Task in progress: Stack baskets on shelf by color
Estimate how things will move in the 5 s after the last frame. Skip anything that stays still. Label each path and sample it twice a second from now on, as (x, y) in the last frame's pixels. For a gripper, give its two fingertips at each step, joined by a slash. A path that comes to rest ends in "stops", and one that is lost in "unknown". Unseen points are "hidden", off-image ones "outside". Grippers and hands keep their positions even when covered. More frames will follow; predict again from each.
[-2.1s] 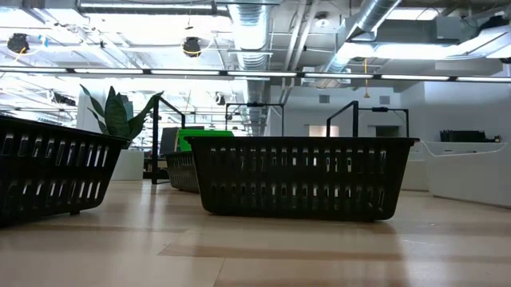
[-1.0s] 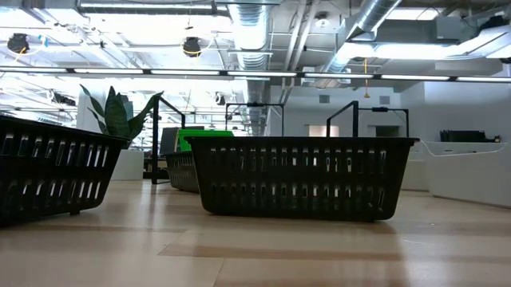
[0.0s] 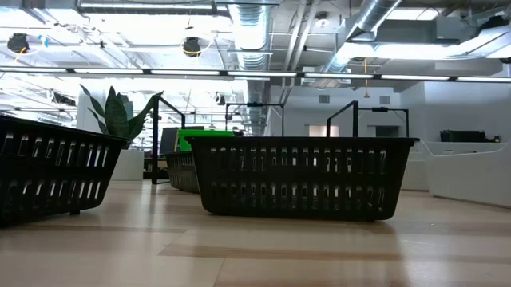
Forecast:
small green basket: hidden hidden (58, 4) (160, 3) (242, 11) (245, 58) (227, 88) (211, 104) (205, 116) (206, 118) (205, 121)
robot's left gripper: outside outside outside outside outside (256, 51)/(256, 51) (210, 89)/(210, 89) (208, 108)/(208, 108) (200, 112)/(200, 112) stops

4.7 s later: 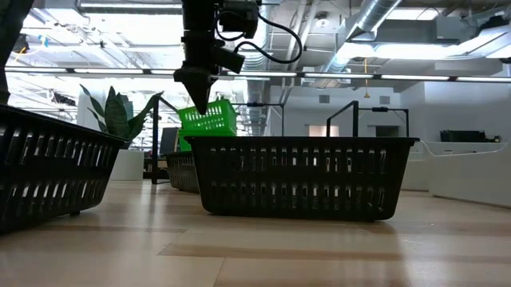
small green basket: (207, 119) (204, 123) (202, 124) (201, 125) (201, 125) (201, 125) (201, 125) (201, 125) (197, 125) (189, 124) (186, 123)
small green basket: (207, 142) (204, 142) (202, 142) (202, 142) (202, 142) (202, 142) (202, 142) (202, 142) (198, 142) (190, 143) (186, 144)
robot's left gripper: (203, 113)/(202, 114) (201, 110)/(200, 112) (182, 107)/(179, 109) (195, 112)/(193, 114) (206, 115)/(206, 115) (208, 99)/(209, 98) (212, 101)/(212, 99) (205, 117)/(205, 117) (206, 117)/(206, 117) (198, 115)/(198, 115) (188, 113)/(188, 113)

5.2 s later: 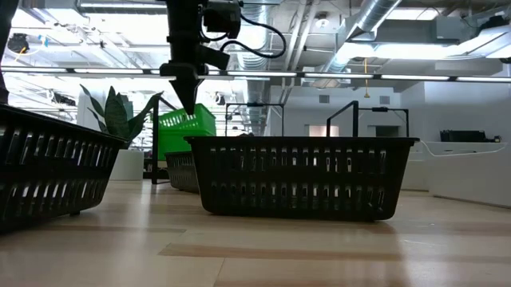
small green basket: (187, 124) (190, 126) (189, 138) stops
black slotted basket: (301, 177) (301, 177) (301, 177) (301, 177) (301, 177) (298, 177) (295, 177) (281, 176) (275, 175) stops
white bin with handles: (482, 173) (482, 173) (482, 173) (482, 173) (482, 173) (468, 170) (450, 166) (431, 163) stops
robot's left gripper: (190, 114)/(190, 114) (195, 118)/(194, 118) (210, 108)/(211, 110) (278, 69)/(284, 61) (284, 64)/(292, 49) (284, 64)/(292, 49) (285, 62)/(292, 45) (269, 65)/(274, 47) (289, 93)/(295, 81) (310, 121)/(318, 111) (317, 146)/(328, 140)
robot's right gripper: outside outside outside outside (434, 48)/(442, 51) (456, 109)/(473, 111) (439, 158)/(455, 159) (342, 130)/(348, 138) (378, 61)/(385, 71) (388, 39)/(394, 50) (393, 49)/(399, 59)

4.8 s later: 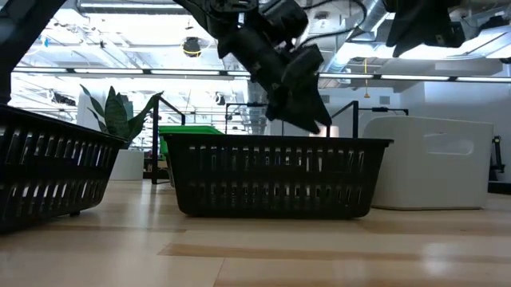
black slotted basket: (275, 175) (267, 175) (222, 174) stops
white bin with handles: (427, 163) (421, 162) (390, 159) (376, 138) (315, 114) (275, 129) (270, 135) (269, 141) stops
robot's left gripper: (318, 134)/(328, 128) (310, 151)/(320, 149) (312, 153)/(312, 153) (321, 123)/(321, 123) (283, 102)/(283, 102) (255, 111)/(255, 111) (251, 129)/(251, 129) (245, 131)/(246, 132) (245, 127)/(248, 128) (254, 92)/(259, 93) (274, 71)/(279, 66)
robot's right gripper: (390, 47)/(396, 56) (400, 49)/(406, 59) (413, 42)/(417, 53) (415, 43)/(420, 54) (417, 48)/(421, 58) (414, 53)/(419, 62) (407, 57)/(413, 65) (407, 57)/(413, 65) (405, 53)/(415, 67) (408, 57)/(418, 70) (430, 89)/(443, 92)

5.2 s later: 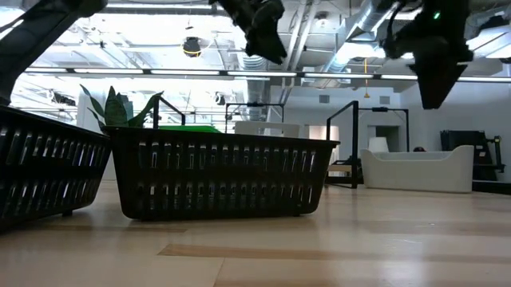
white bin with handles: (417, 170) (417, 170) (417, 170) (417, 170) (417, 170) (422, 170) (423, 171) (423, 171) (424, 170) (426, 166) (428, 162)
robot's left gripper: (281, 63)/(285, 57) (286, 38)/(289, 28) outside outside outside outside outside outside outside outside outside
robot's right gripper: (428, 102)/(437, 101) (432, 126)/(434, 120) (432, 112)/(435, 109) (432, 110)/(435, 108) (435, 119)/(439, 117) (457, 155)/(459, 152) (503, 142)/outside (408, 11)/(412, 43) (424, 20)/(429, 42) (417, 112)/(430, 110) (412, 162)/(428, 162)

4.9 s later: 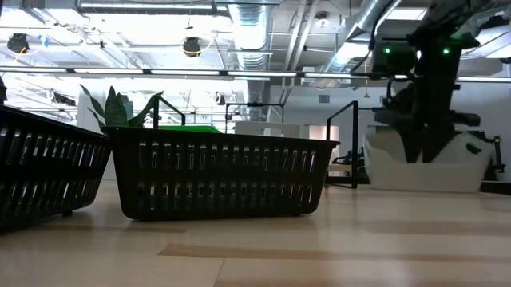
white bin with handles: (427, 163) (427, 162) (422, 167) (422, 167) (422, 167) (422, 167) (413, 166) (382, 163) (390, 168) (366, 166) (342, 165)
robot's left gripper: outside outside outside (323, 25)/(334, 6) (347, 125)/(355, 121) (384, 62)/(399, 50) (353, 148)/(362, 147) (301, 90)/(304, 92) outside outside outside
robot's right gripper: (406, 156)/(421, 155) (418, 150)/(435, 160) (380, 23)/(391, 49) outside outside outside outside outside (458, 74)/(473, 75) (440, 122)/(452, 119) (396, 137)/(408, 142)

